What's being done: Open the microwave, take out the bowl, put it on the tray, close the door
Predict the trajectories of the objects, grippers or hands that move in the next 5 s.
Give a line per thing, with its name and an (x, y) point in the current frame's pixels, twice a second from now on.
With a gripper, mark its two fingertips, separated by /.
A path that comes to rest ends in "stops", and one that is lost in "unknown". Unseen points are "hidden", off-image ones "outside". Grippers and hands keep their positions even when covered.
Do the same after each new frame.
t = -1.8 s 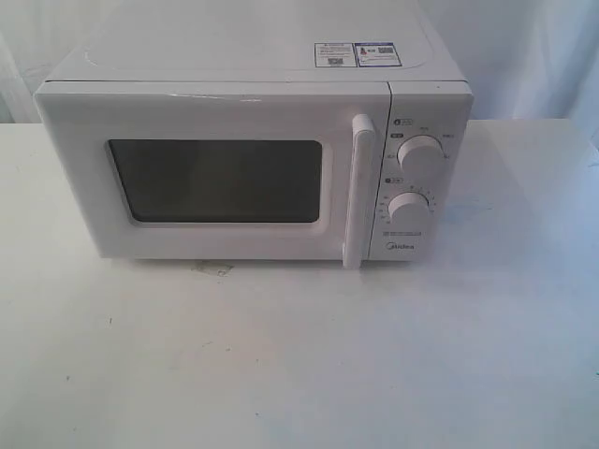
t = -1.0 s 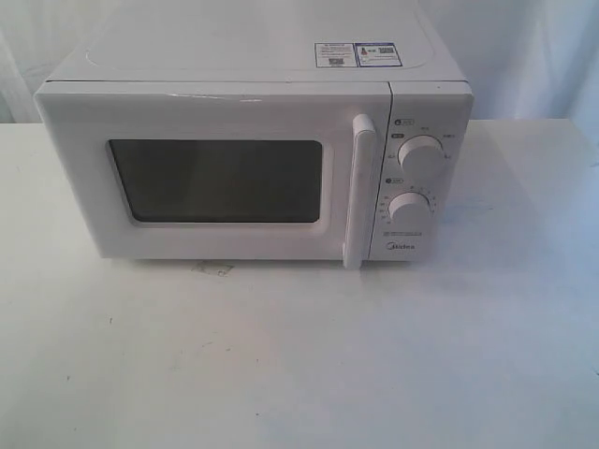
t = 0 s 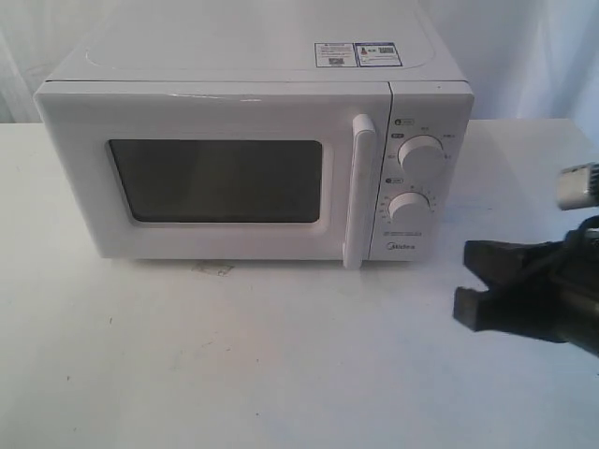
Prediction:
robot's right gripper: (466, 253)/(466, 253) (406, 272)/(406, 272) (370, 248)/(370, 248) (320, 262)/(320, 262) (366, 191)/(366, 191) (366, 199)/(366, 199) (361, 178)/(391, 149) (343, 177)/(372, 149) (325, 189)/(351, 163) (324, 190)/(349, 166) (323, 193)/(347, 169)

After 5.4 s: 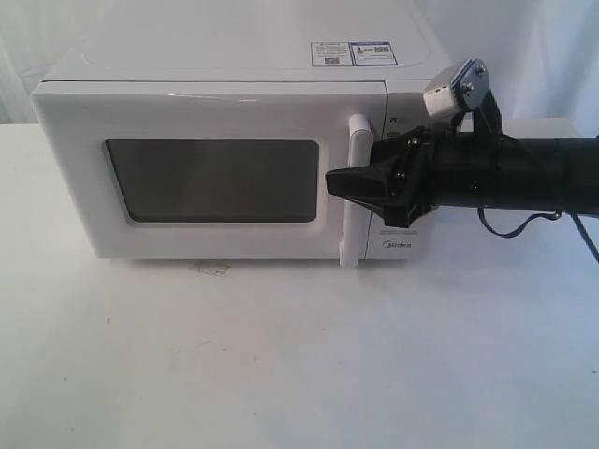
robot's right gripper: (327, 199)/(351, 175) (329, 195)/(353, 172) (329, 193)/(353, 172) (346, 189)/(362, 177) (354, 198)/(366, 182) (333, 207)/(356, 179) (347, 210)/(369, 176) (360, 202)/(385, 171) (347, 191)/(373, 163) (339, 189)/(365, 164) (330, 185)/(354, 161)

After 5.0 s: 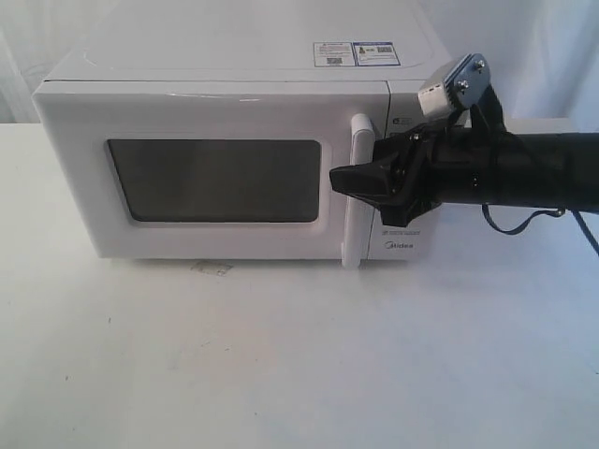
white microwave door: (219, 173) (218, 173) (217, 173) (216, 177) (216, 185) (215, 194) (213, 203) (213, 205) (214, 202) (216, 194) (207, 214)
robot's right gripper: (330, 185)/(354, 161) (330, 185)/(353, 163) (333, 185)/(356, 164) (330, 181)/(342, 168) (332, 185)/(340, 177) (323, 225)/(328, 215) (311, 242)/(317, 231) (310, 262)/(326, 230) (387, 232)/(408, 208) (387, 177)/(387, 176) (346, 188)/(346, 188)

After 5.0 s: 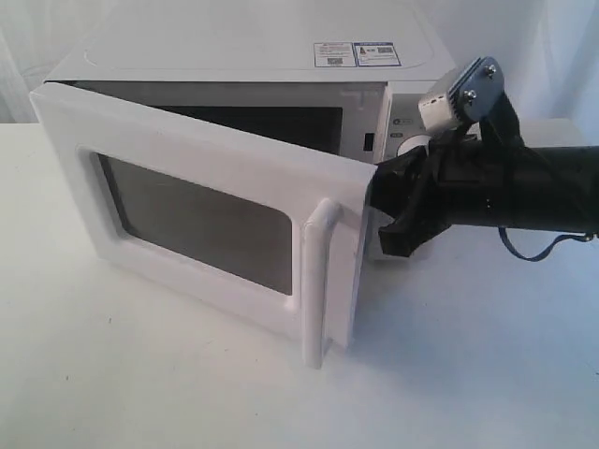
white microwave door: (207, 214) (150, 255) (76, 280) (54, 278) stops
robot's right gripper: (346, 188)/(346, 188) (276, 276)/(276, 276) (238, 296)/(238, 296) (231, 255)/(243, 223) (220, 218)/(233, 186) (185, 351)/(206, 328) (241, 371)/(248, 339) (235, 311)/(245, 278) (228, 260)/(234, 229) (209, 234)/(217, 197) (211, 220)/(214, 182)

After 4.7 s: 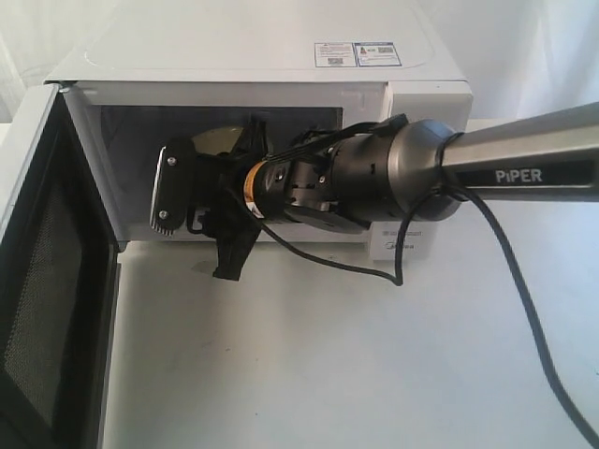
cream bowl: (226, 162) (226, 162) (228, 162) (231, 161) (232, 159) (233, 154) (229, 176) (283, 243) (431, 263) (437, 276) (441, 285)
robot's right gripper: (207, 221)/(215, 183) (207, 215)/(209, 178) (212, 209)/(214, 173) (215, 210)/(217, 175) (221, 201)/(223, 177) (234, 200)/(235, 197) (218, 223)/(218, 219) (280, 313)/(281, 308) (411, 311)/(412, 306) (395, 319)/(397, 316) (414, 325)/(415, 321)

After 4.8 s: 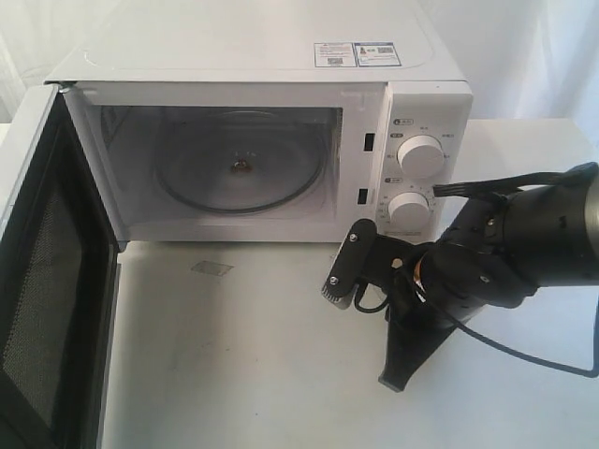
white microwave door: (54, 278) (54, 278) (54, 278) (54, 278) (54, 278) (54, 278) (54, 278) (54, 278) (71, 280) (124, 267) (182, 214)
robot's left gripper: outside outside outside outside outside outside outside outside outside (4, 230)/(8, 232) (29, 172)/(32, 173)
robot's right gripper: (404, 322)/(406, 318) (412, 325)/(413, 321) (402, 335)/(417, 300) (397, 316)/(416, 281) (332, 305)/(353, 288) (332, 374)/(334, 372) (354, 387)/(357, 384) (354, 382)/(356, 380) (354, 380)/(356, 378) (348, 378)/(350, 376) (380, 348)/(383, 345)

